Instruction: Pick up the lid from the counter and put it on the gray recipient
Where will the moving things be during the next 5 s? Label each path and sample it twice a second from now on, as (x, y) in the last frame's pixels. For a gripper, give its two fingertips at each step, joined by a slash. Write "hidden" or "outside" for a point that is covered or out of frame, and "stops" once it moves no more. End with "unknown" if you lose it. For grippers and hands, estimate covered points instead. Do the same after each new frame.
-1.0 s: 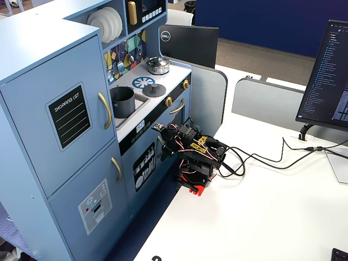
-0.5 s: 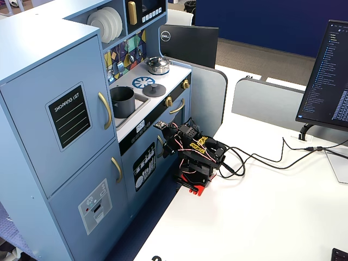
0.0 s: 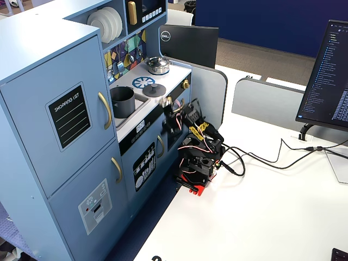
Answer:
gray pot lid: (154, 90) (154, 90) (154, 90) (154, 90) (154, 90) (154, 90) (154, 84) (146, 78) (128, 87) (121, 92) (121, 93)
black robot gripper: (162, 134)/(163, 132) (158, 90)/(159, 87) (152, 91)/(154, 89) (150, 89)/(155, 86) (148, 88)/(156, 85) (149, 88)/(155, 85) (149, 82)/(153, 79) (140, 77)/(143, 74) (123, 86)/(125, 82) (115, 91)/(118, 86) (116, 94)/(118, 88)

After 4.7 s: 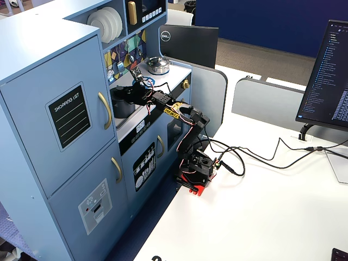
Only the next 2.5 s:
black robot gripper: (115, 92)/(117, 87) (116, 94)/(119, 88) (118, 96)/(121, 89) (127, 110)/(129, 104) (142, 132)/(142, 127) (156, 153)/(155, 151)

